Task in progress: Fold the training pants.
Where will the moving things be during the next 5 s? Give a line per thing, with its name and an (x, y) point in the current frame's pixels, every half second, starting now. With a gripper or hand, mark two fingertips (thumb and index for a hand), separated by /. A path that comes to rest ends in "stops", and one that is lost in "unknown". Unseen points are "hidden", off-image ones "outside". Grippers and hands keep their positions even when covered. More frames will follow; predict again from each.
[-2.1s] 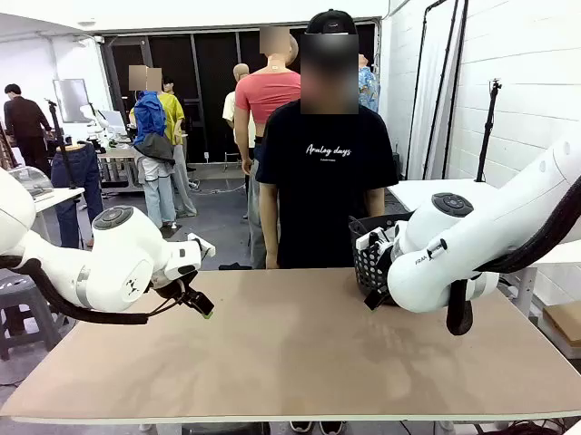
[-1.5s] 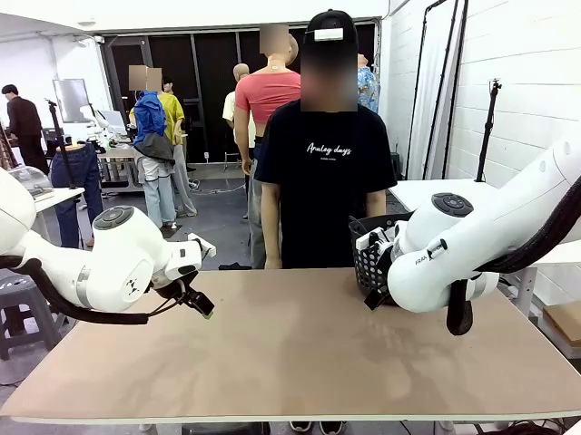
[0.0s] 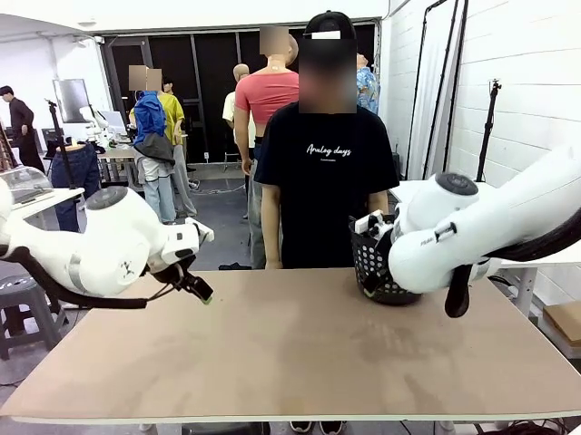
gray training pants: (393, 261) (393, 261) (393, 261) (393, 261) (393, 261) (393, 261) (393, 261) (394, 246) (369, 187) (320, 150) (284, 214)
hand on the left: (280, 275)/(274, 286) (280, 275)/(274, 286) (280, 275)/(274, 286) (289, 268)/(285, 278) (333, 238)/(337, 243) (378, 208)/(389, 208) (387, 244)/(391, 250) (391, 223)/(396, 230) (355, 173)/(364, 182) (290, 151)/(303, 160) (269, 182)/(277, 187)
hand on the right: (372, 265)/(377, 277) (372, 265)/(377, 277) (372, 265)/(377, 277) (372, 264)/(377, 277) (372, 263)/(377, 275) (372, 261)/(377, 274) (369, 256)/(374, 268) (369, 252)/(374, 264) (369, 243)/(374, 255) (352, 222)/(354, 232) (305, 190)/(301, 197)
robot's left gripper: (208, 303)/(183, 289) (201, 270)/(174, 256) (203, 258)/(176, 244) stops
robot's right gripper: (393, 278)/(368, 294) (405, 244)/(379, 261) (410, 226)/(385, 244) stops

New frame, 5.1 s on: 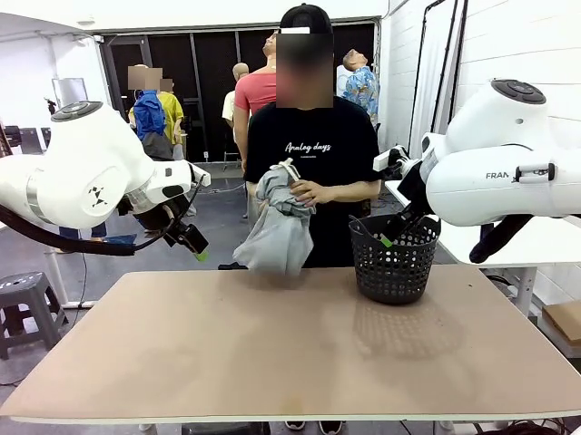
gray training pants: (277, 227) (281, 233) (286, 239) (287, 240) (289, 241) (284, 245) (271, 245) (285, 262) (289, 263) (276, 225) (274, 207)
hand on the left: (265, 188)/(271, 193) (276, 187)/(280, 193) (286, 185)/(289, 193) (283, 174)/(288, 180) (280, 163)/(287, 167) (265, 183)/(273, 185) (241, 187)/(242, 197) (248, 200)/(248, 209) (239, 193)/(240, 204) (218, 139)/(220, 150) (219, 106)/(220, 117)
hand on the right: (296, 183)/(290, 190) (300, 168)/(296, 175) (304, 153)/(302, 160) (303, 161)/(300, 169) (302, 169)/(298, 178) (301, 163)/(295, 170) (303, 157)/(299, 167) (318, 186)/(314, 195) (327, 191)/(323, 201) (322, 130)/(319, 145) (323, 97)/(320, 110)

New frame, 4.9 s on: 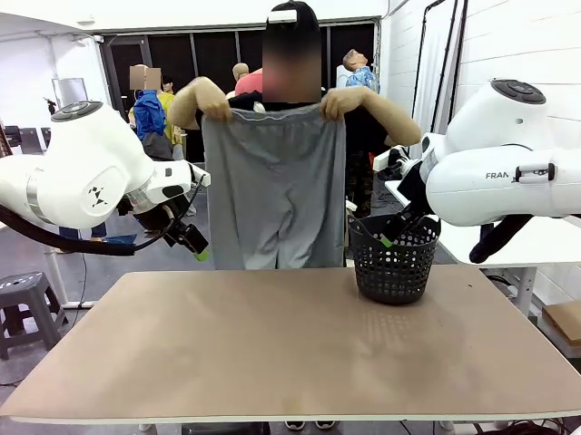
gray training pants: (276, 209) (266, 199) (270, 188) (276, 196) (292, 203) (290, 205) (293, 204) (286, 204) (281, 205) (285, 205) (279, 198)
hand on the left: (226, 111)/(229, 121) (191, 87)/(184, 101) (211, 64)/(205, 78) (231, 74)/(227, 85) (263, 93)/(270, 92) (273, 98)/(277, 103) (265, 104)/(269, 111) (262, 108)/(261, 121) (274, 107)/(272, 121) (281, 107)/(280, 121) (279, 87)/(276, 102)
hand on the right: (323, 102)/(321, 115) (321, 76)/(317, 90) (310, 63)/(299, 83) (304, 92)/(297, 104) (297, 103)/(287, 116) (295, 102)/(284, 116) (302, 103)/(292, 118) (300, 106)/(289, 123) (296, 106)/(287, 120) (303, 105)/(299, 115) (321, 199)/(325, 204)

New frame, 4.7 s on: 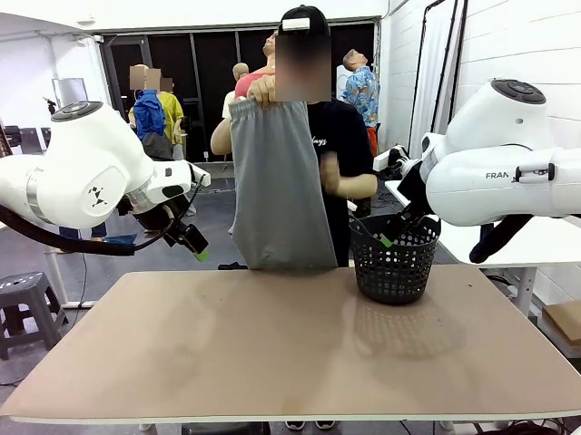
gray training pants: (281, 199) (278, 198) (280, 199) (278, 199) (283, 204) (282, 215) (278, 219) (276, 217) (271, 212) (273, 209) (281, 209)
hand on the left: (278, 89)/(274, 103) (280, 86)/(277, 101) (281, 87)/(277, 103) (285, 92)/(284, 105) (293, 107)/(292, 119) (272, 133)/(271, 146) (275, 142)/(274, 157) (285, 137)/(283, 151) (280, 130)/(278, 146) (292, 123)/(280, 146) (314, 119)/(293, 149)
hand on the right: (320, 160)/(324, 154) (322, 226)/(325, 238) (328, 243)/(327, 258) (323, 216)/(326, 232) (302, 116)/(291, 121) (298, 136)/(287, 147) (293, 141)/(281, 153) (298, 140)/(290, 150) (322, 179)/(326, 194) (348, 224)/(355, 239) (363, 242)/(366, 255)

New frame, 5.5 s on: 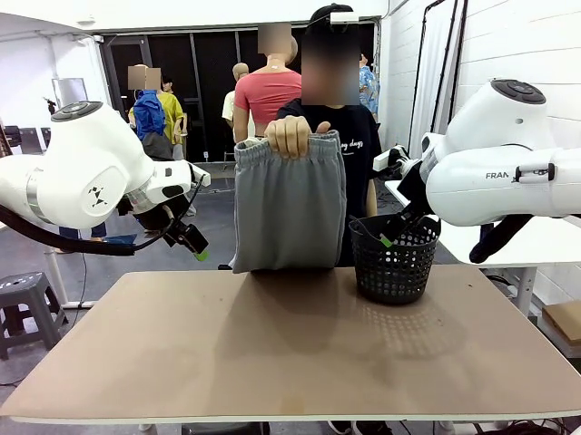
gray training pants: (290, 210) (292, 210) (292, 212) (291, 214) (292, 215) (292, 216) (293, 217) (293, 217) (295, 218) (298, 218) (300, 219)
hand on the left: (327, 125)/(303, 156) (330, 125)/(307, 157) (329, 127)/(307, 161) (334, 135)/(308, 165) (321, 146)/(308, 166) (318, 149)/(309, 167) (318, 150)/(309, 168) (320, 152)/(311, 169) (322, 154)/(315, 170) (325, 155)/(320, 171) (327, 156)/(323, 173)
robot's left gripper: (203, 257)/(176, 243) (203, 257)/(176, 243) (200, 259)/(174, 244) (179, 264)/(165, 239) (173, 276)/(170, 249) (173, 273)/(170, 246) (175, 275)/(180, 247) (188, 268)/(195, 239) (205, 263)/(211, 234) (223, 255)/(225, 225) (246, 250)/(246, 220)
robot's right gripper: (411, 224)/(385, 243) (411, 224)/(385, 243) (411, 222)/(387, 242) (409, 222)/(401, 250) (410, 228)/(411, 256) (410, 226)/(410, 254) (398, 228)/(401, 257) (382, 223)/(387, 252) (368, 218)/(371, 247) (356, 216)/(360, 243) (349, 213)/(353, 240)

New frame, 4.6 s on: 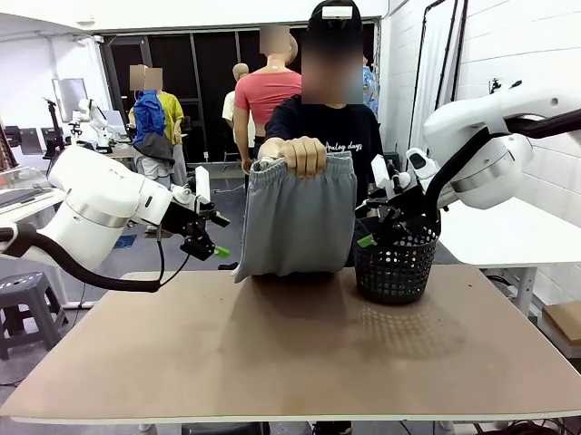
robot's left gripper: (228, 254)/(229, 224) (248, 249)/(249, 219) (250, 246)/(252, 216) (263, 236)/(263, 207) (274, 229)/(274, 199) (277, 219)/(275, 191) (277, 220)/(274, 198) (283, 215)/(281, 196) (284, 206)/(283, 199) (284, 204)/(284, 203) (284, 205)/(284, 204)
robot's right gripper: (355, 216)/(358, 243) (348, 212)/(352, 239) (347, 210)/(351, 237) (338, 203)/(341, 229) (330, 203)/(337, 230) (328, 199)/(335, 225) (324, 190)/(330, 215) (318, 188)/(325, 209) (314, 193)/(317, 200) stops

